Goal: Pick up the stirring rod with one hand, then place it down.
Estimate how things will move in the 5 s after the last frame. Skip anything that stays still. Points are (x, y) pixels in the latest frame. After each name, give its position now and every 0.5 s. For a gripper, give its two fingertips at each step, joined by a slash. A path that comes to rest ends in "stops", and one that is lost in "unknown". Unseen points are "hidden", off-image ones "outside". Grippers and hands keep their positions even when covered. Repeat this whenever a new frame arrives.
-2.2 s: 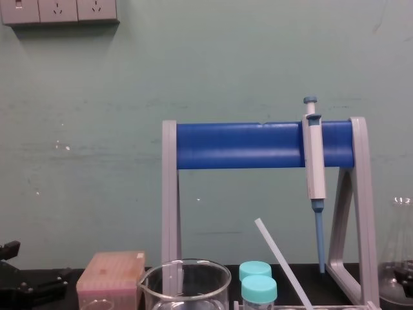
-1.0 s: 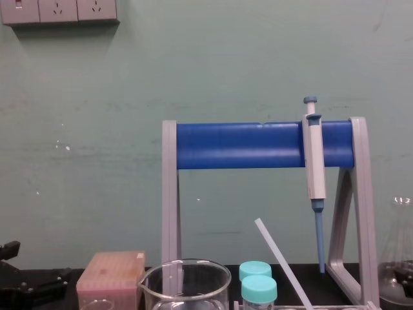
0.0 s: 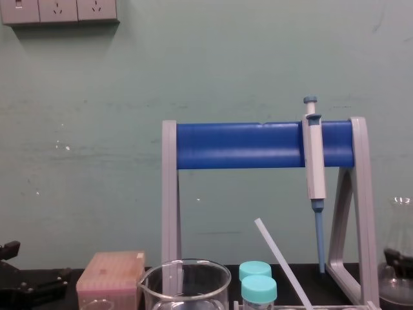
white stirring rod: (301, 293) (301, 293) (301, 293) (301, 293) (301, 293) (301, 293) (301, 293) (301, 288) (307, 243) (352, 183) (397, 163)
right gripper: (387, 257)/(410, 249) (334, 255)/(363, 242) (282, 252)/(315, 235) (251, 254)/(286, 235) (240, 258)/(275, 240) (241, 258)/(273, 242) (248, 254)/(267, 244) (258, 245)/(267, 240) (276, 192)/(283, 188) (328, 126)/(334, 123) (375, 105)/(382, 102)

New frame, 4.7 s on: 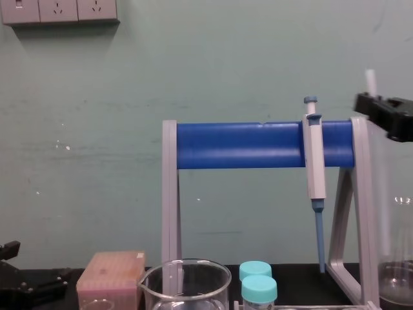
white stirring rod: (379, 162) (402, 162) (392, 158) (383, 161) (381, 164) (380, 166) (371, 175) (353, 193) (335, 212) (320, 231) (308, 252)
right gripper: (356, 104)/(363, 101) (380, 104)/(387, 102) (371, 101)/(378, 99) (361, 104)/(368, 102) (359, 107)/(366, 104) (357, 109)/(364, 106) (348, 118)/(355, 115) (327, 137)/(335, 134) (307, 156)/(315, 153) (292, 177)/(299, 174) (279, 201)/(286, 197)

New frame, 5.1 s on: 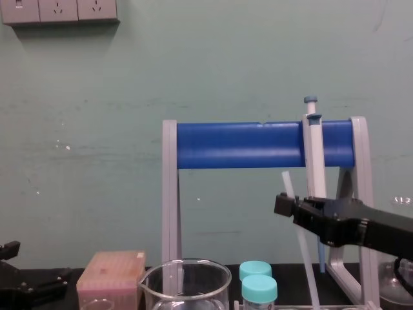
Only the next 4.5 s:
white stirring rod: (306, 256) (306, 274) (306, 280) (303, 288) (301, 292) stops
right gripper: (277, 205)/(284, 202) (274, 225)/(281, 222) (274, 232)/(281, 228) (270, 235)/(280, 228) (293, 241)/(304, 233) (336, 251)/(344, 246) (379, 260)/(385, 258) (382, 268)/(389, 266) stops

